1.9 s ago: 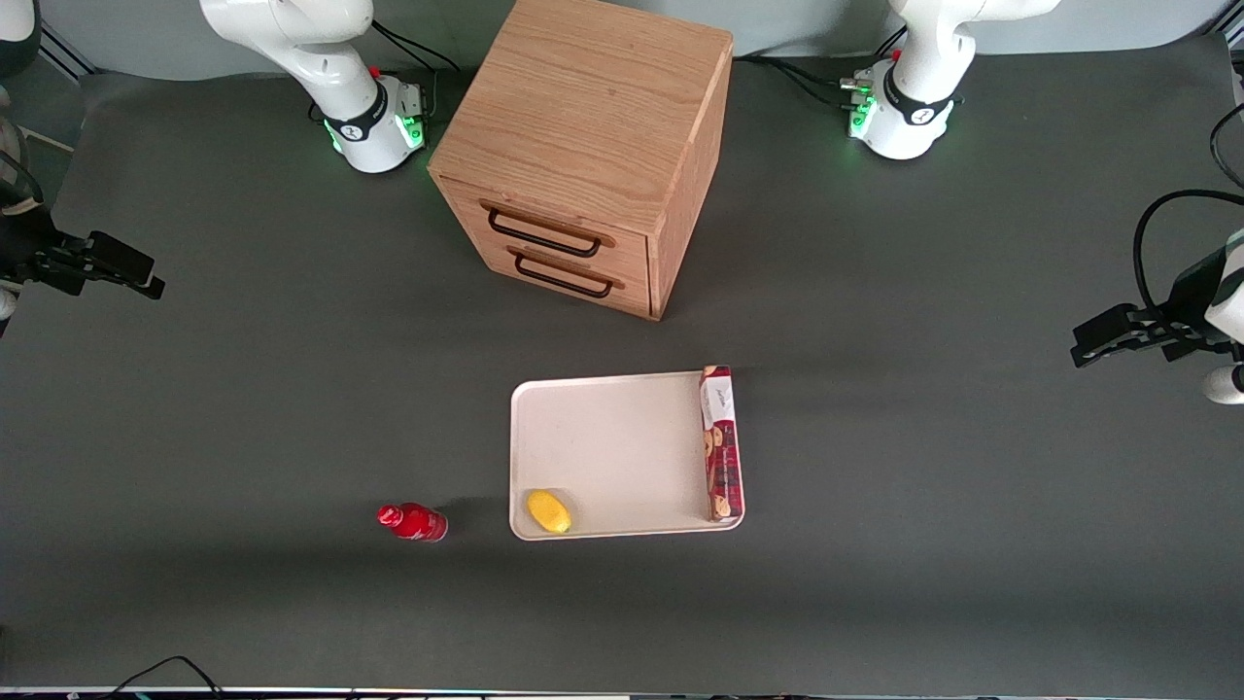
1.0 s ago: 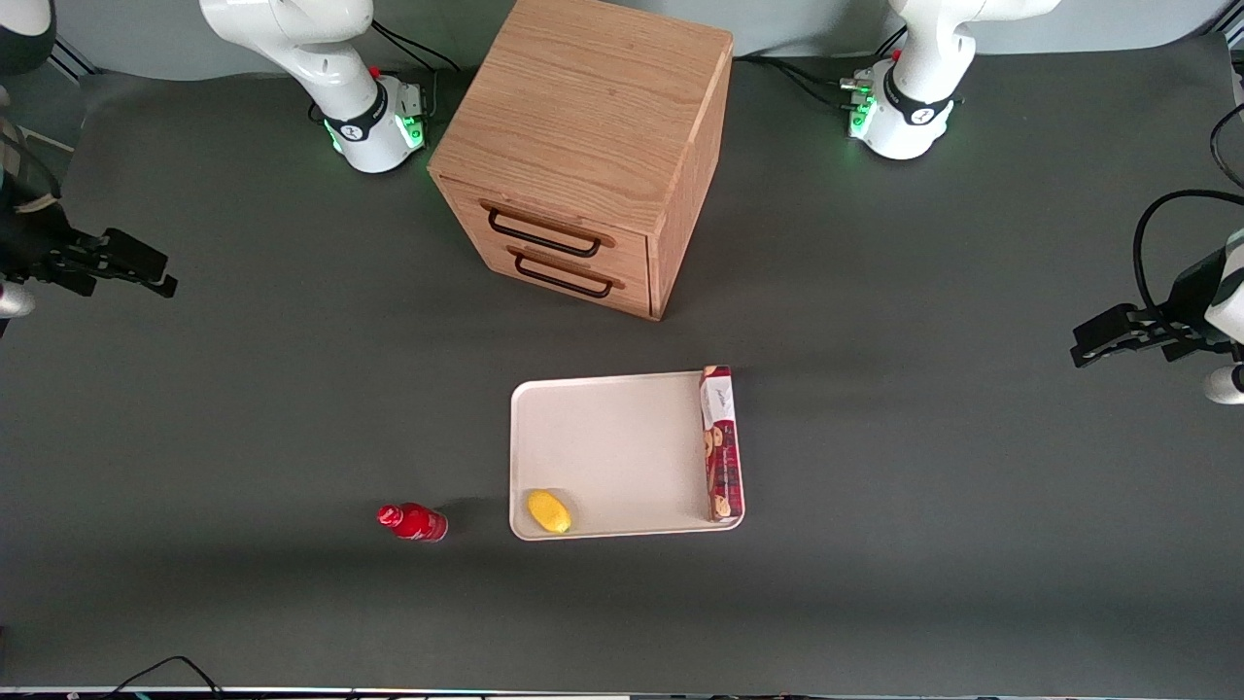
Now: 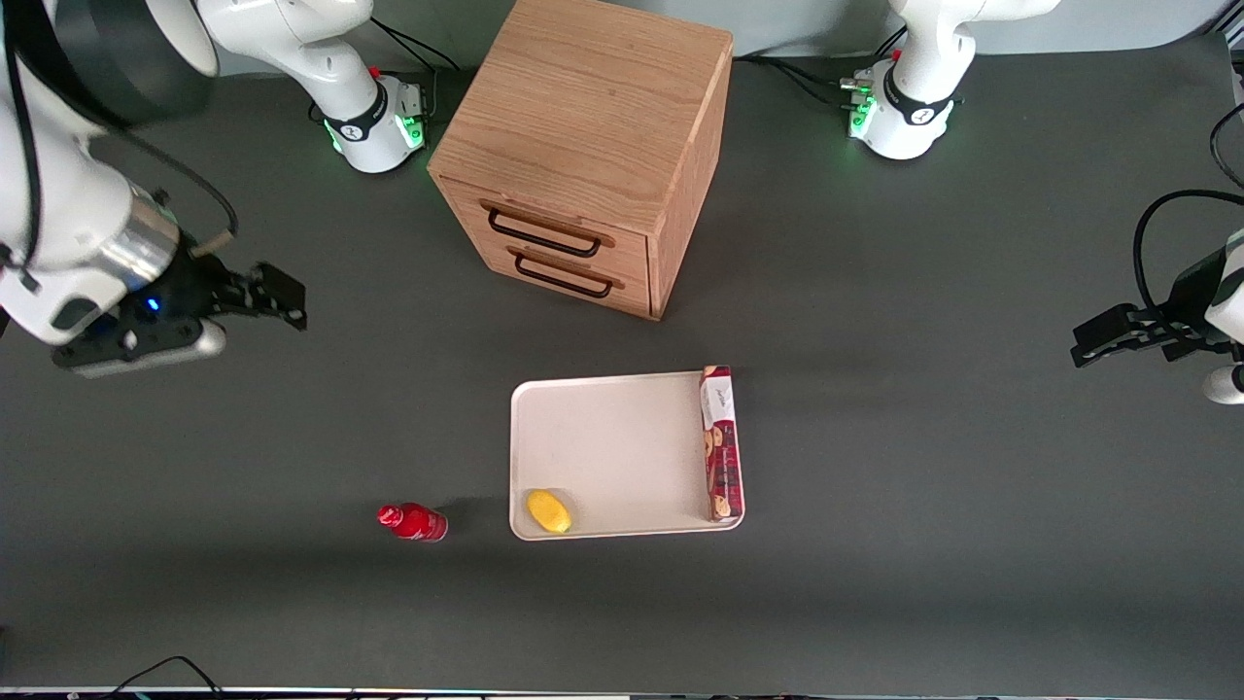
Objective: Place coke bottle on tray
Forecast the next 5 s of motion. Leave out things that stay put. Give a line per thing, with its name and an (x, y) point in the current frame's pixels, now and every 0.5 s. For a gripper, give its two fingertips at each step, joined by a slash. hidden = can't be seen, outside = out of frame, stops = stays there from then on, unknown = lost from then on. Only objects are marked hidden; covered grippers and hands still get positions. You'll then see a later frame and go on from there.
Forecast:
gripper: (229, 342)/(304, 328) (297, 459)/(365, 444) (345, 504)/(405, 491) (361, 520)/(419, 507) (368, 523)/(426, 510) (376, 524)/(433, 511) (371, 536)/(429, 523) (376, 535)/(428, 524) (400, 534)/(407, 533) (400, 535)/(402, 535) (358, 539)/(397, 528)

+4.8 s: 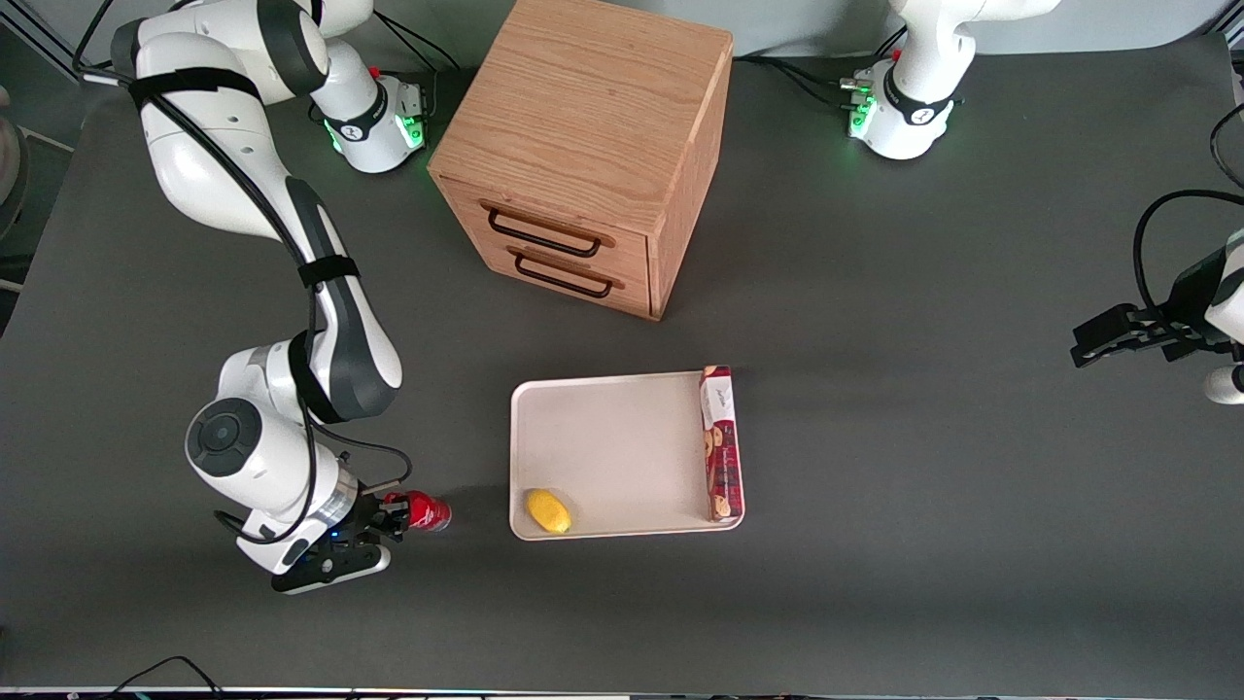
red coke bottle: (418, 511) (418, 511) (418, 511) (418, 511) (418, 511) (418, 511) (418, 511) (418, 511) (400, 500) (395, 474) (434, 461)
gripper: (378, 543)/(399, 537) (322, 489)/(390, 468) (225, 345)/(305, 317) (320, 454)/(386, 432) (364, 502)/(424, 482) (379, 512)/(435, 493) (375, 517)/(432, 496) (394, 514)/(419, 504) (377, 504)/(403, 494) (340, 472)/(370, 460) (469, 429)/(496, 414)

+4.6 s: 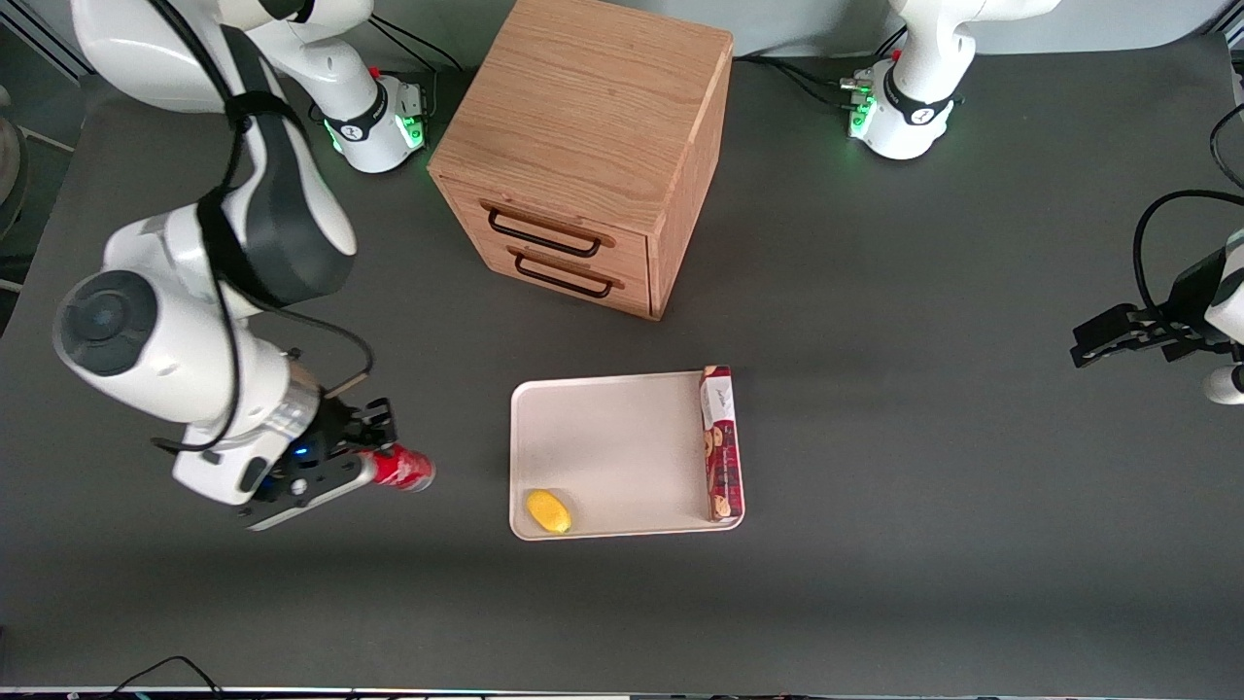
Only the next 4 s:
red coke bottle: (395, 467) (450, 459) (506, 452) (536, 445) stops
gripper: (359, 466)/(388, 453) (502, 421)/(528, 406) (521, 445)/(544, 433) (518, 448)/(542, 435) (492, 459)/(546, 432) (432, 462)/(496, 435) (203, 370)/(279, 357) (159, 342)/(227, 339) unknown

